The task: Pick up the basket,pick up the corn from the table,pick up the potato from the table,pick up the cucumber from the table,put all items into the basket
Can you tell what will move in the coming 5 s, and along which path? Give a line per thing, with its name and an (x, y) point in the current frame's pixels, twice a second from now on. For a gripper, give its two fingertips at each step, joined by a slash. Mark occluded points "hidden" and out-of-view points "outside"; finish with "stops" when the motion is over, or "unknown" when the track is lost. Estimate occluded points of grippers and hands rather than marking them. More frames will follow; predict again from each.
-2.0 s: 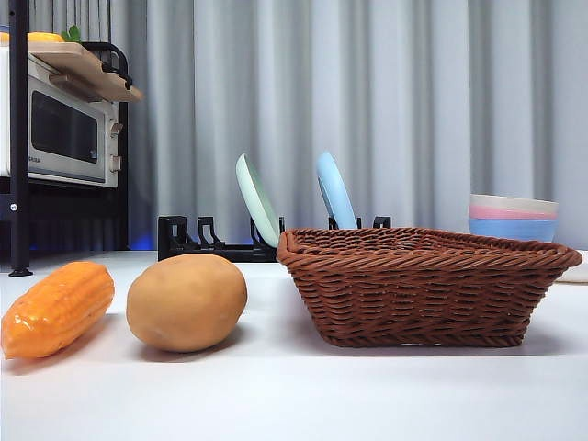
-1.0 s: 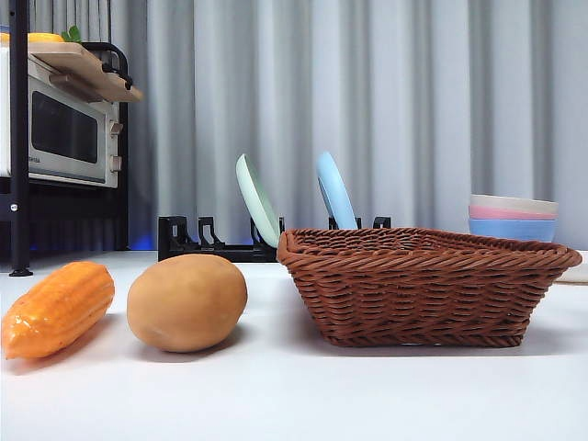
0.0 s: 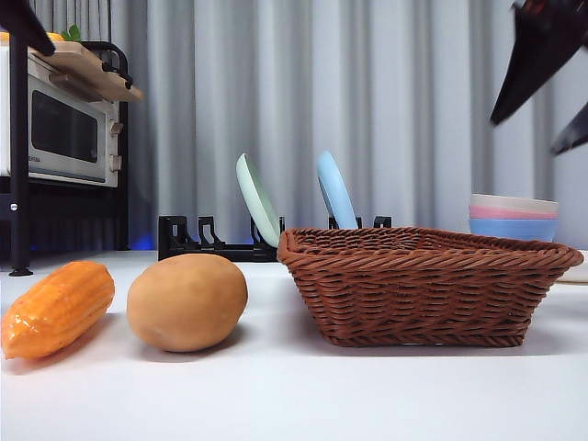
brown wicker basket: (428, 287) (428, 287) (435, 285) (444, 235) (458, 144) (479, 90) (485, 85) (485, 90) (459, 151) (415, 185) (386, 162)
green cucumber: hidden hidden hidden hidden hidden hidden hidden (193, 227) (183, 73) (227, 24) (331, 79)
left gripper: (0, 99)/(52, 51) (0, 99)/(54, 52) (2, 105)/(58, 58) (56, 146)/(118, 100) (134, 202)/(196, 176) (169, 264)/(232, 256) (174, 281)/(222, 277) (181, 241)/(212, 237) (168, 127)/(197, 125) outside (306, 81)/(342, 83)
right gripper: (493, 123)/(553, 152) (461, 219)/(516, 242) (462, 250)/(476, 255) (469, 190)/(485, 192) (489, 95)/(505, 98) (515, 36)/(531, 40) (523, 30)/(539, 34) (521, 36)/(537, 39) (489, 100)/(504, 103) (441, 136)/(456, 139) (414, 116)/(429, 119)

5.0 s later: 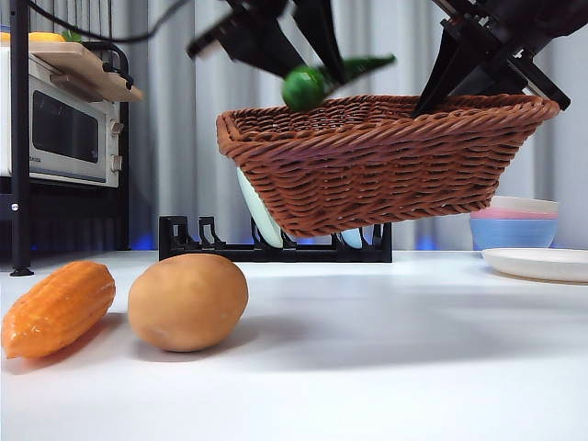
brown wicker basket: (386, 163) (398, 151) (405, 145) (406, 146) (407, 147) (407, 147) (408, 147) (400, 146) (370, 144) (360, 141) (377, 139)
orange corn cob: (59, 310) (59, 310) (59, 310) (59, 310) (59, 310) (50, 308) (34, 186) hidden hidden (270, 70) (298, 105)
left gripper: (306, 81)/(342, 83) outside outside (0, 211)/(105, 207) (22, 291)/(130, 282) (33, 310)/(101, 318) (14, 185)/(51, 197) outside outside (246, 81)/(309, 73) (212, 100)/(284, 84)
right gripper: (413, 117)/(428, 119) (423, 107)/(438, 109) (430, 102)/(445, 104) (432, 104)/(446, 105) (432, 106)/(447, 107) (432, 107)/(447, 107) (432, 107)/(447, 108) (425, 105)/(440, 106) (398, 96)/(413, 99) (390, 92)/(405, 96) (409, 93)/(424, 96)

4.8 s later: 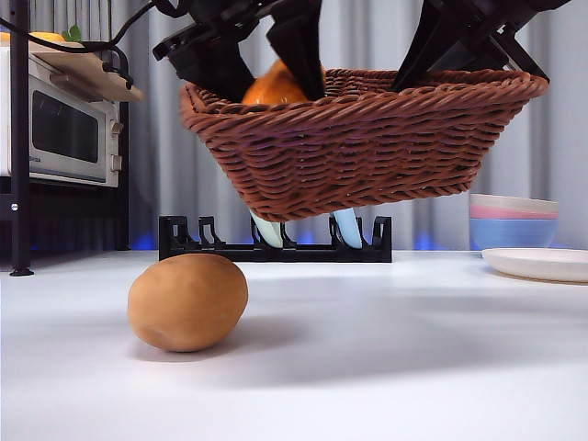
brown wicker basket: (360, 141) (398, 135) (435, 130) (445, 130) (445, 130) (445, 131) (445, 131) (426, 138) (377, 141) (350, 141) (317, 162)
orange corn cob: (281, 99) (320, 111) (357, 123) (369, 124) (369, 124) (370, 125) (368, 126) (340, 129) (275, 126) (246, 125) (233, 141)
tan potato: (187, 302) (187, 302) (187, 302) (187, 302) (190, 303) (186, 274) (163, 210) hidden (300, 0) (297, 80) (291, 120)
green cucumber: hidden hidden (410, 125) (423, 126) (423, 126) (423, 127) (421, 128) (418, 128) hidden hidden hidden
left gripper: (255, 110)/(319, 101) (159, 88)/(241, 62) (69, 73)/(169, 32) (127, 223)/(234, 202) (155, 302)/(254, 307) (153, 278)/(237, 298) (124, 209)/(215, 232) outside (263, 3)/(333, 0) (264, 94)/(334, 88) (257, 30)/(327, 13)
right gripper: (390, 93)/(405, 96) (432, 93)/(447, 95) (473, 93)/(488, 93) (485, 94)/(499, 94) (485, 94)/(499, 94) (485, 96)/(499, 96) (484, 96)/(497, 96) (461, 98)/(475, 98) (409, 92)/(424, 95) (384, 90)/(399, 93) (374, 107)/(389, 110)

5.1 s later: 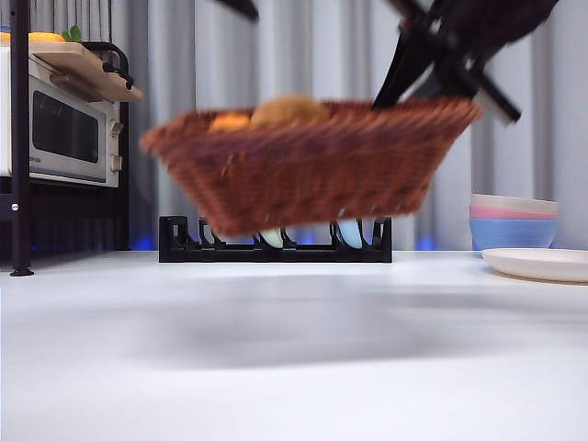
brown wicker basket: (312, 164) (298, 232) (287, 287) stops
orange corn cob: (231, 143) (234, 214) (235, 271) stops
tan potato: (290, 124) (292, 194) (293, 250) stops
right gripper: (373, 109)/(388, 113) (365, 188)/(389, 192) (358, 242)/(406, 250) (405, 123)/(439, 134) (441, 32)/(464, 46) outside (543, 44)/(550, 50) (548, 54)/(553, 61) stops

